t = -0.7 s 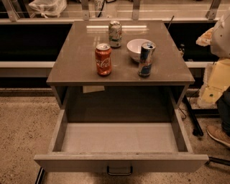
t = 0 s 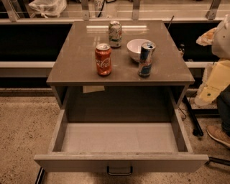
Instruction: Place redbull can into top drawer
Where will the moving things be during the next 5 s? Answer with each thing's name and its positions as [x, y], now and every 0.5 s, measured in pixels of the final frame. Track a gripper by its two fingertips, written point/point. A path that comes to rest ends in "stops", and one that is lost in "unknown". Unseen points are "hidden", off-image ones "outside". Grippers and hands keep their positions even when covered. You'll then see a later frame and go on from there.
blue and silver Red Bull can: [147, 59] [147, 59] [147, 59] [146, 59] [146, 59] [146, 60] [146, 61] [146, 64] [138, 79] [125, 99] [112, 113]
robot gripper: [197, 102]/[197, 42] [181, 96]/[187, 43] [165, 89]/[178, 44] [152, 82]/[168, 46] [146, 73]/[160, 47] [140, 64]/[151, 49] [139, 62]/[148, 51] [140, 65]/[149, 53] [132, 82]/[140, 67] [120, 103]/[127, 85] [108, 118]/[113, 101]

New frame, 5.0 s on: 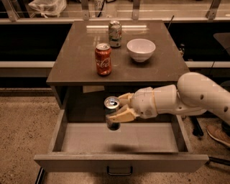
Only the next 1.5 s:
blue and silver Red Bull can: [112, 113] [115, 116] [117, 118] [118, 120]
robot gripper: [108, 118]/[113, 101] [109, 120]/[115, 104] [110, 122]/[116, 108] [111, 124]/[118, 110]

